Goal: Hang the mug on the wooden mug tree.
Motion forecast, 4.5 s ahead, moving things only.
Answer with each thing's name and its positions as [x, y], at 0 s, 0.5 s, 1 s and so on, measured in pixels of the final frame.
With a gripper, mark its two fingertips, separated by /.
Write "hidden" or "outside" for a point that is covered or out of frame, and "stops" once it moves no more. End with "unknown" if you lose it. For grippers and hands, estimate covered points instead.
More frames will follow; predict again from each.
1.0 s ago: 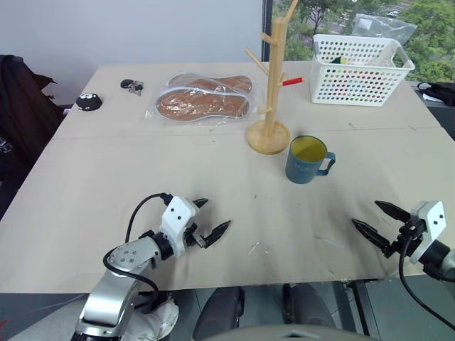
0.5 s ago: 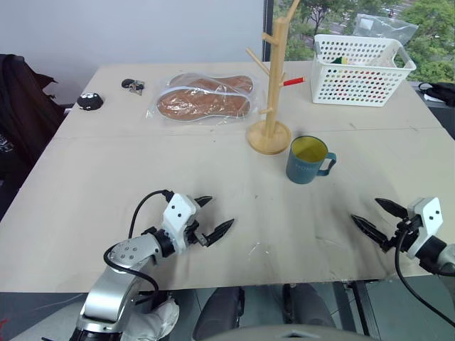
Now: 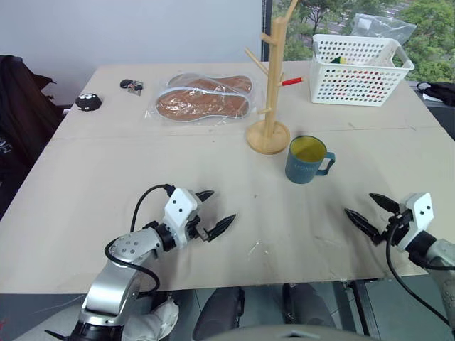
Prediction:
blue mug with yellow interior: [309, 160] [309, 160] [310, 159] [316, 144] [310, 95] [300, 102] [297, 100] [293, 100] [283, 105] [287, 105]
left gripper: [215, 191]/[236, 214] [234, 179]/[255, 206] [245, 175]/[265, 204] [244, 153]/[271, 178] [235, 109]/[273, 132] [228, 108]/[268, 129] [225, 112]/[265, 131] [222, 109]/[262, 129] [220, 122]/[259, 141] [213, 170]/[243, 187]
right gripper: [344, 208]/[368, 193] [322, 174]/[346, 166] [323, 164]/[331, 157] [330, 136]/[335, 131] [323, 71]/[325, 67] [304, 77]/[306, 72] [300, 77]/[301, 72] [300, 80]/[306, 58] [318, 95]/[331, 57] [337, 170]/[353, 145]

